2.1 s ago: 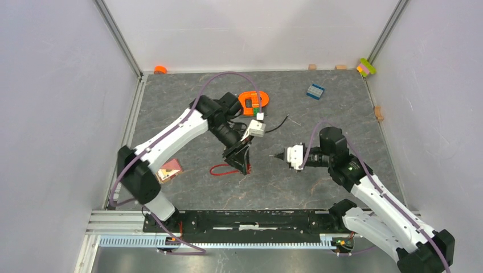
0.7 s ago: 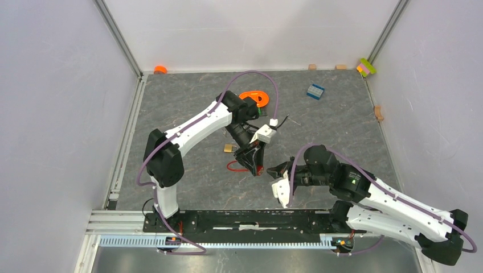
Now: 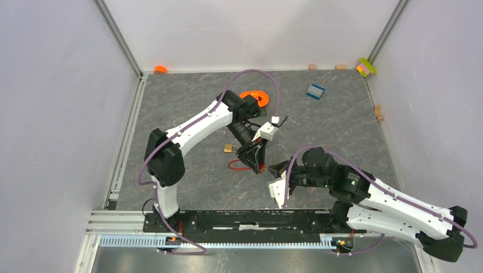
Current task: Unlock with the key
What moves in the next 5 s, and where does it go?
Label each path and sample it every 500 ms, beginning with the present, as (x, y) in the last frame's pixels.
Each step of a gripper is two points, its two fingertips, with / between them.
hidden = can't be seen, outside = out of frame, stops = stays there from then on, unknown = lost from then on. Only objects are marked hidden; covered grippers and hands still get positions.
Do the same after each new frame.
robot's right gripper: (268, 168)/(268, 168) (268, 166)/(268, 166) (268, 164)/(268, 164) (269, 165)/(269, 165) (268, 166)/(268, 166) (267, 166)/(267, 166) (264, 168)/(264, 168) (269, 166)/(269, 158) (269, 166)/(269, 162) (268, 164)/(268, 163) (266, 166)/(266, 166)

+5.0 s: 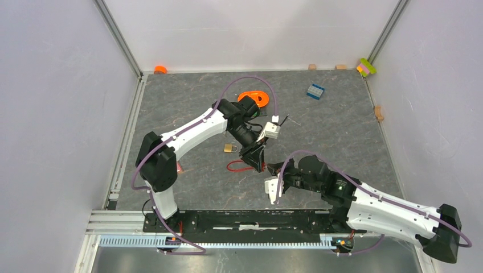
red cable lock: (246, 166) (246, 165) (246, 162) (247, 161) (248, 161) (249, 158) (246, 152) (249, 149) (252, 148) stops
small silver key: (267, 166) hidden hidden hidden (266, 158) (266, 155) (263, 150) hidden hidden hidden hidden
robot's left gripper: (264, 166)/(262, 171) (264, 165)/(263, 170) (262, 159)/(262, 166) (259, 158)/(259, 165) (259, 153)/(260, 160) (259, 151)/(260, 158) (254, 143)/(256, 150) stops
robot's right gripper: (266, 166)/(266, 166) (266, 165)/(266, 165) (266, 161)/(266, 161) (263, 160)/(263, 160) (264, 155)/(264, 155) (265, 154)/(265, 154) (266, 158)/(268, 147) (263, 146)/(268, 138) (259, 144)/(264, 137) (254, 148)/(259, 142) (253, 146)/(254, 146)

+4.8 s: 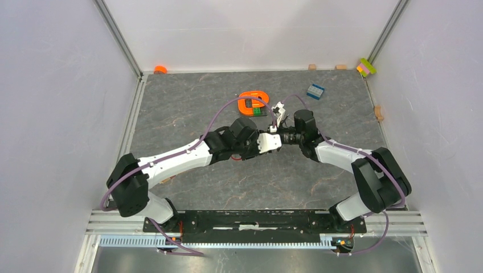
red cable lock: (254, 147) (255, 146) (261, 144) (263, 144) (263, 144) (263, 144) (263, 144) (269, 136) (278, 134) (278, 139) (278, 139)
robot's left gripper: (256, 144)/(258, 151) (257, 141)/(259, 150) (254, 131)/(257, 154) (260, 135)/(262, 157) (263, 139)/(264, 148) (261, 141)/(262, 151) (255, 135)/(257, 153) (250, 126)/(255, 147) (249, 126)/(255, 147) (247, 126)/(254, 146) (233, 123)/(241, 142)
robot's right gripper: (253, 148)/(256, 145) (256, 144)/(256, 143) (270, 144)/(271, 143) (270, 144)/(270, 143) (270, 143)/(271, 142) (271, 146)/(272, 145) (274, 145)/(275, 144) (289, 132)/(290, 131) (299, 134)/(300, 134) (300, 137)/(302, 138) (301, 132)/(309, 131)

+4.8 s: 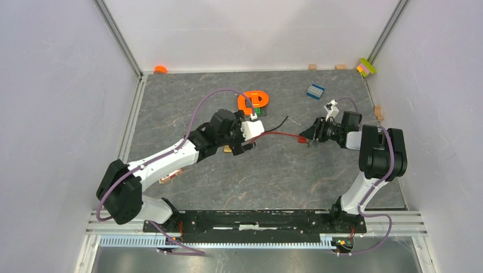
small silver key: hidden hidden (226, 133) (226, 133) (226, 133) (226, 133) (226, 133) (226, 133) (228, 131) (232, 127) (240, 125)
robot's left gripper: (240, 123)/(247, 143) (223, 125)/(233, 142) (218, 122)/(230, 131) (212, 130)/(224, 138) (218, 126)/(226, 131) (222, 128)/(226, 130) (224, 129)/(226, 130) (225, 130)/(225, 130) (225, 130)/(225, 130) (231, 122)/(231, 122) (239, 122)/(239, 122)
robot's right gripper: (301, 134)/(306, 134) (304, 124)/(316, 120) (286, 134)/(296, 124) (248, 149)/(251, 132) (247, 151)/(251, 135) (250, 155)/(254, 138) (251, 155)/(254, 138) (251, 155)/(254, 138) (250, 155)/(254, 138) (243, 139)/(249, 122) (241, 136)/(247, 120)

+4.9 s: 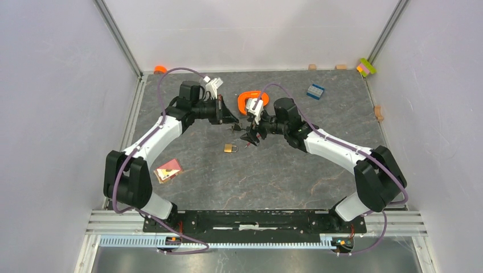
small silver key: (239, 125) (241, 126) (243, 126) (243, 127) (244, 129) (246, 132) hidden hidden hidden hidden (253, 150)
robot's left gripper: (238, 121)/(238, 121) (241, 123)/(241, 123) (242, 123)/(242, 123) (242, 123)/(242, 123) (242, 125)/(242, 125) (240, 127)/(243, 127) (245, 133)/(246, 149) (253, 146)/(253, 154) (252, 150)/(252, 153) (252, 150)/(252, 152) (251, 146)/(251, 148)
robot's right gripper: (241, 136)/(247, 120) (242, 132)/(246, 122) (243, 134)/(247, 125) (243, 133)/(245, 127) (243, 130)/(243, 130) (247, 133)/(247, 133) (249, 149)/(249, 149) (250, 154)/(250, 154) (250, 154)/(250, 154) (251, 153)/(251, 153) (254, 147)/(254, 147)

